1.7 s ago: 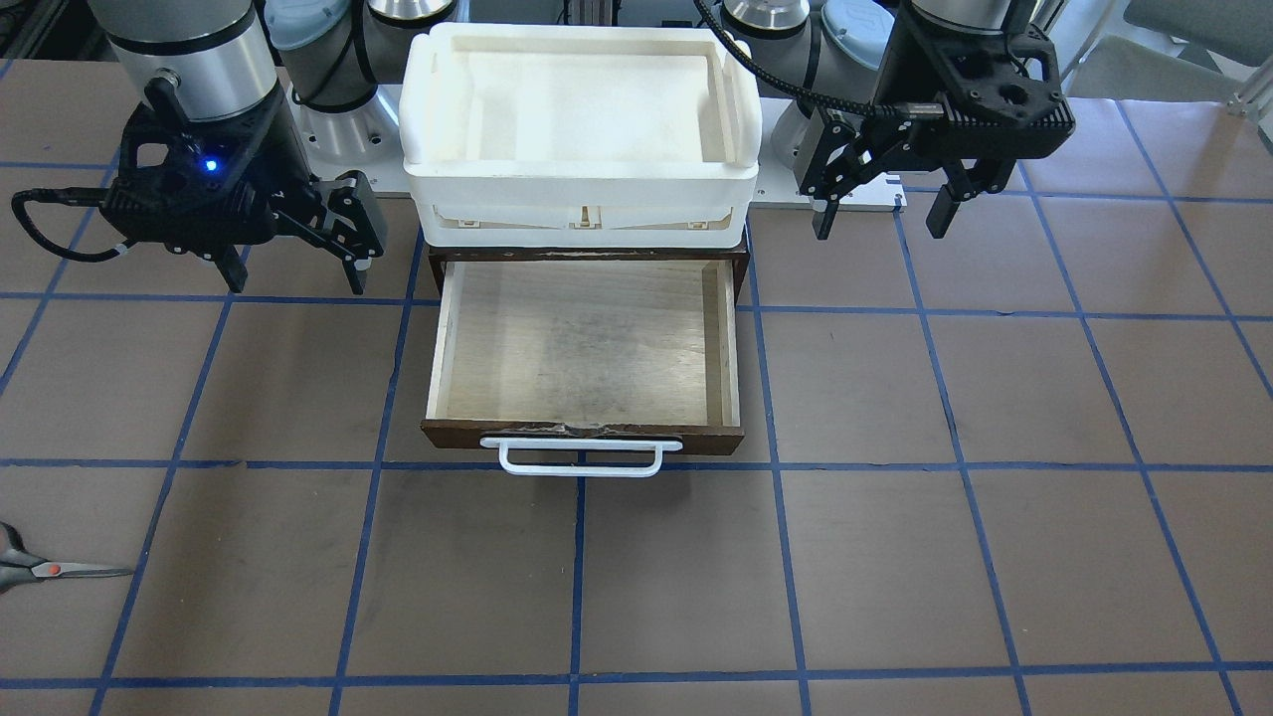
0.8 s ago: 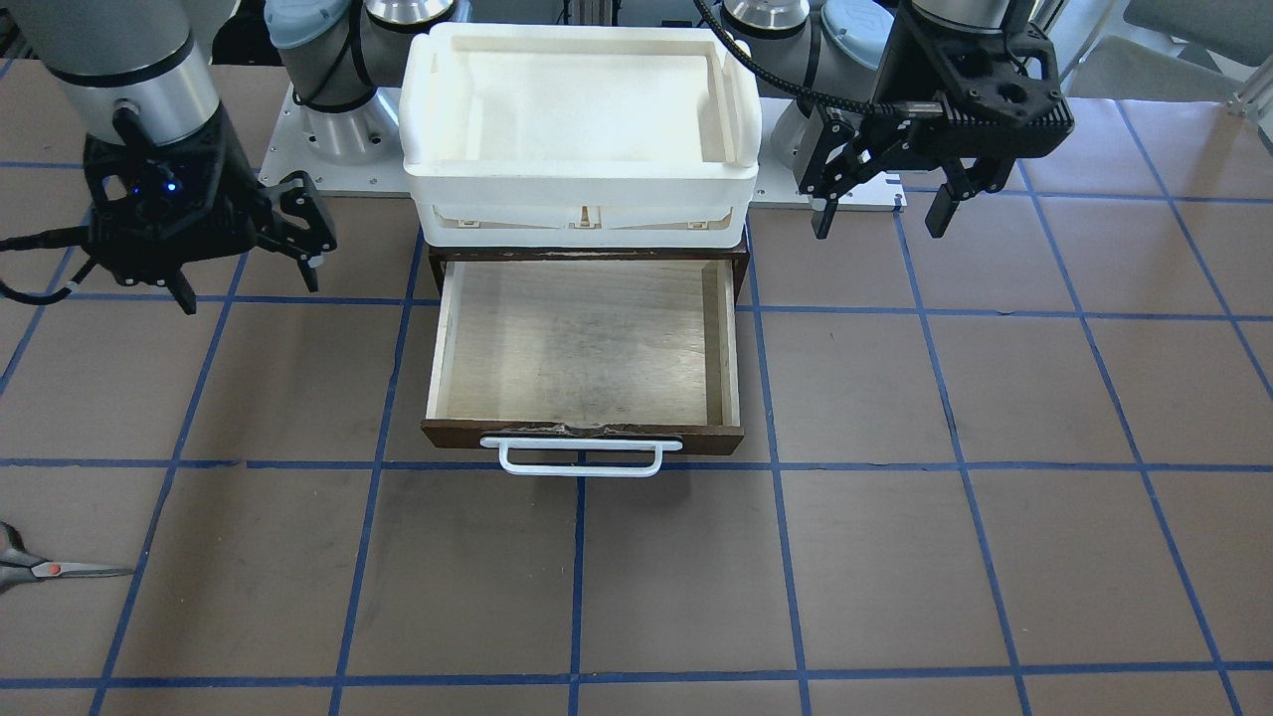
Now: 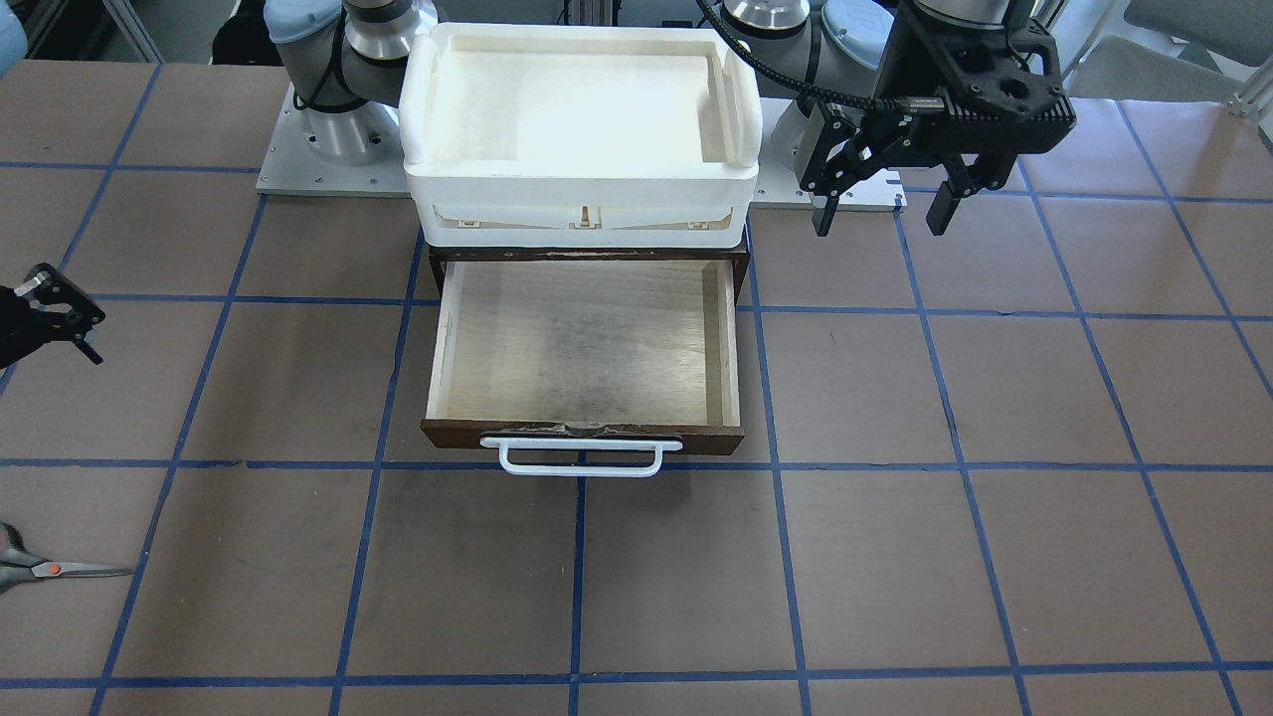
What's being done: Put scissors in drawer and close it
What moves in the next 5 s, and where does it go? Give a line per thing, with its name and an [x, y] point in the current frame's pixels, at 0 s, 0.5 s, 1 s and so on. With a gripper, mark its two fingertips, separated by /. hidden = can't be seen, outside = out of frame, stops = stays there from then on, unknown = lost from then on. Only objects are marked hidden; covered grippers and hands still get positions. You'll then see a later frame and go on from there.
left gripper: [0, 394]/[99, 362] [0, 455]/[28, 405] [0, 512]/[20, 448] [0, 567]/[24, 489] [10, 597]/[40, 516] [18, 603]/[49, 529] [21, 601]/[48, 535] [24, 598]/[46, 542] [25, 592]/[40, 551] [21, 580]/[31, 553] [14, 562]/[24, 537]

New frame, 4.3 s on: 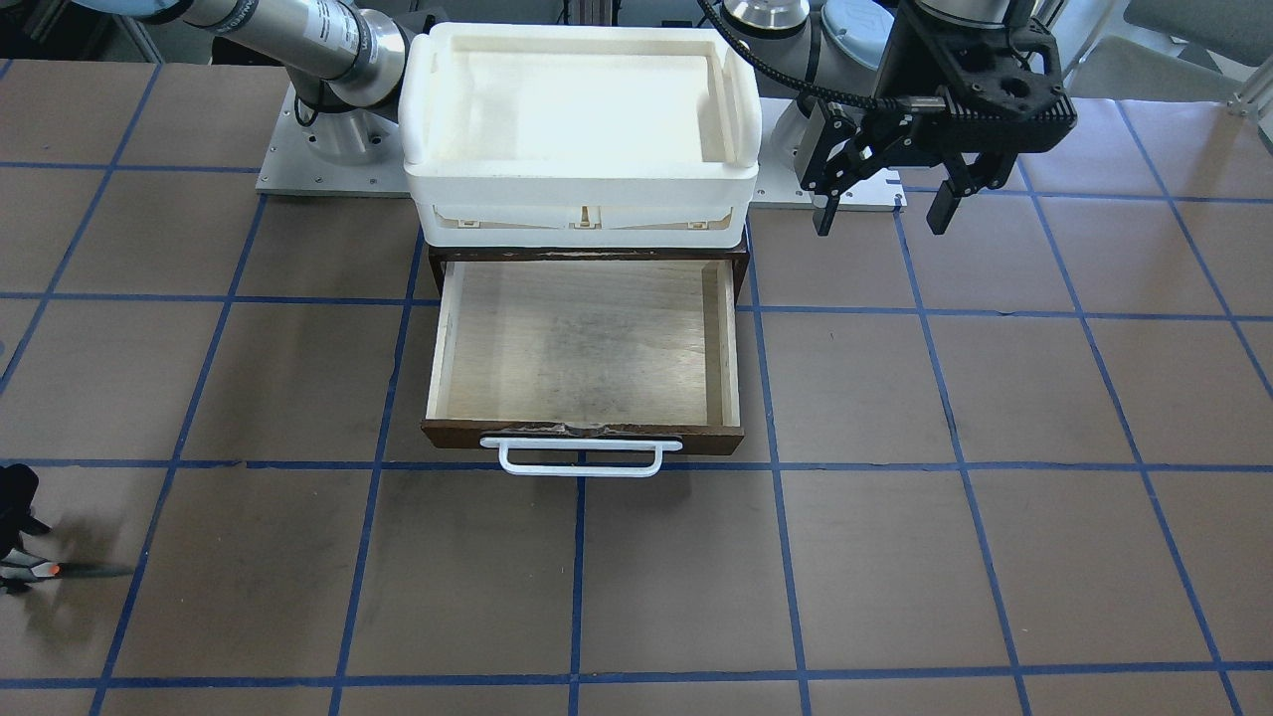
orange and grey scissors: [24, 567] [17, 553] [11, 538] [49, 513] [242, 450] [436, 387] [523, 359] [567, 344] [571, 351] [574, 357] [577, 362]
left gripper: [24, 587]/[34, 559] [17, 569]/[27, 543] [10, 551]/[19, 527] [46, 524]/[56, 502] [233, 465]/[243, 445] [421, 406]/[431, 388] [515, 380]/[522, 361] [569, 368]/[573, 346] [572, 375]/[576, 352] [575, 381]/[579, 358] [577, 387]/[581, 362]

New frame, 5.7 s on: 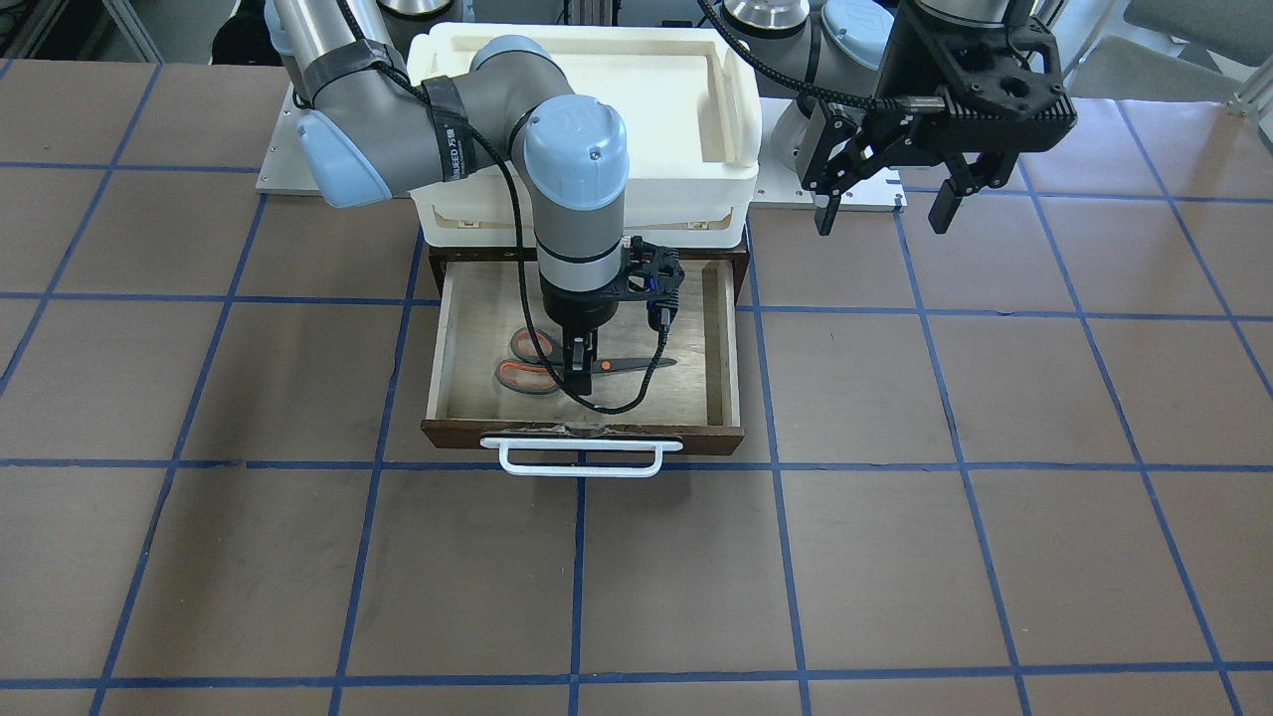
left gripper: [577, 390]/[581, 360] [510, 385]/[538, 344] [419, 362]/[481, 313] [304, 312]/[409, 263] [273, 294]/[386, 266] [243, 276]/[364, 270] stops
right gripper: [824, 235]/[939, 235] [825, 232]/[940, 231] [825, 230]/[940, 228] [823, 229]/[938, 227] [821, 229]/[935, 228] [818, 229]/[932, 228] [771, 290]/[884, 290] [707, 376]/[819, 376] [642, 461]/[754, 461] [589, 513]/[700, 513] [541, 549]/[652, 549]

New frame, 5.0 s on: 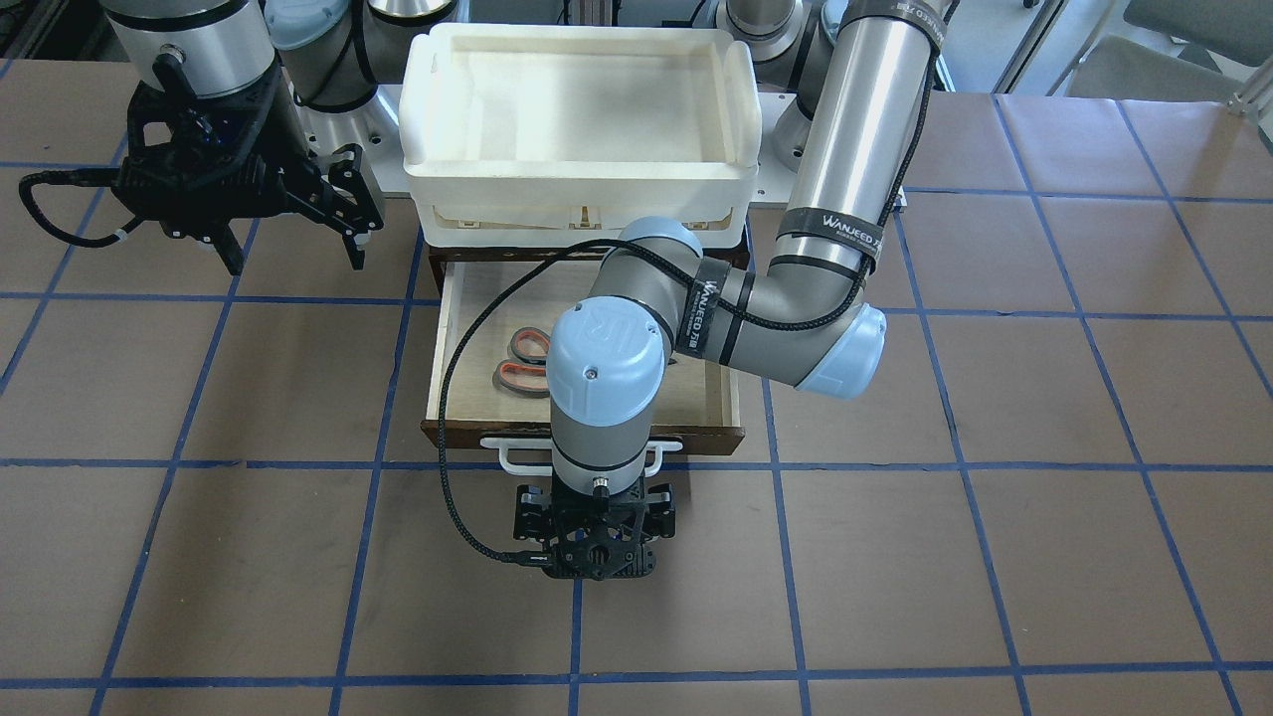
orange and grey scissors: [577, 362] [577, 362] [577, 362] [577, 358] [579, 341] [580, 309] [581, 282] hidden hidden hidden hidden
wooden drawer with white handle: [585, 358] [585, 358] [585, 358] [586, 354] [589, 335] [589, 307] [589, 282] [589, 269] [589, 255] stops
right gripper: [541, 549]/[652, 549] [548, 539]/[629, 539] [555, 529]/[605, 529] [560, 515]/[585, 515] [556, 486]/[580, 486] [565, 441]/[589, 441] [573, 399]/[597, 399] [576, 373]/[600, 373] [579, 347]/[602, 347] [568, 341]/[615, 341] [558, 336]/[640, 336]

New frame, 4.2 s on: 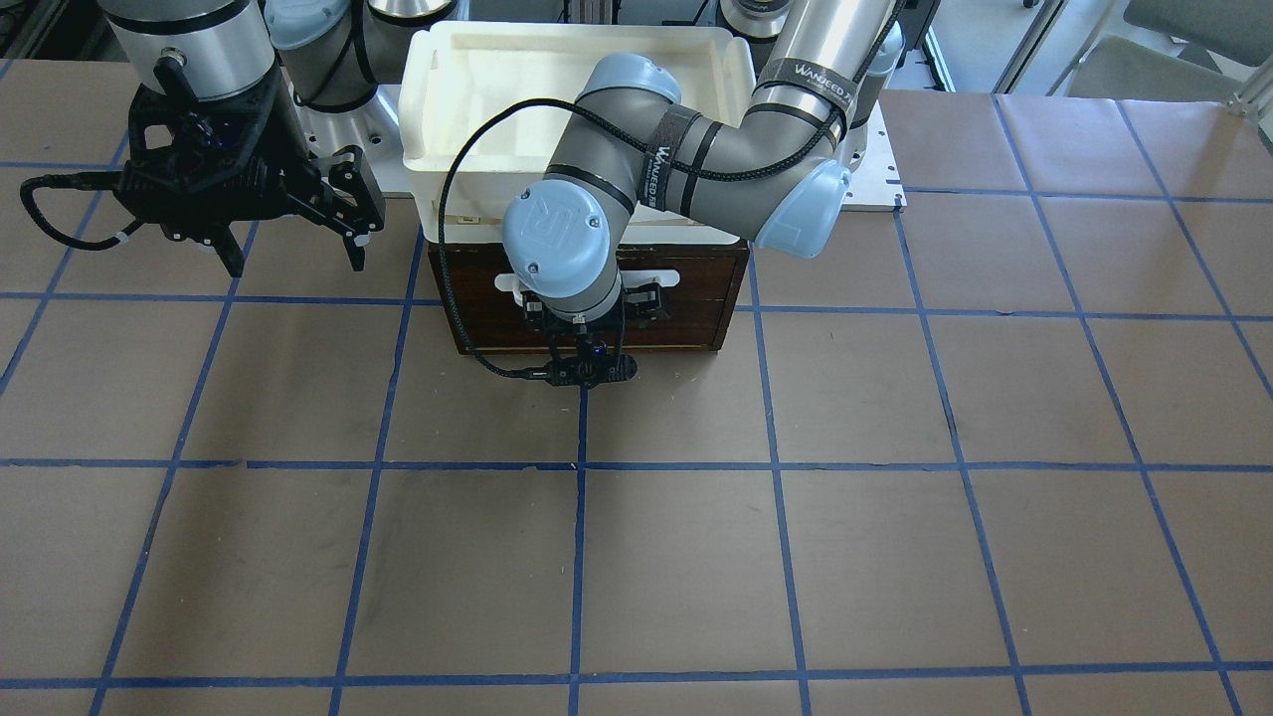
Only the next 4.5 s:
right gripper: [575, 344]/[599, 344] [565, 339]/[623, 339] [554, 335]/[648, 335] [581, 309]/[692, 309] [644, 263]/[755, 262] [707, 217]/[818, 215] [751, 200]/[863, 197] [771, 219]/[884, 216] [791, 239]/[906, 235] [804, 251]/[919, 247]

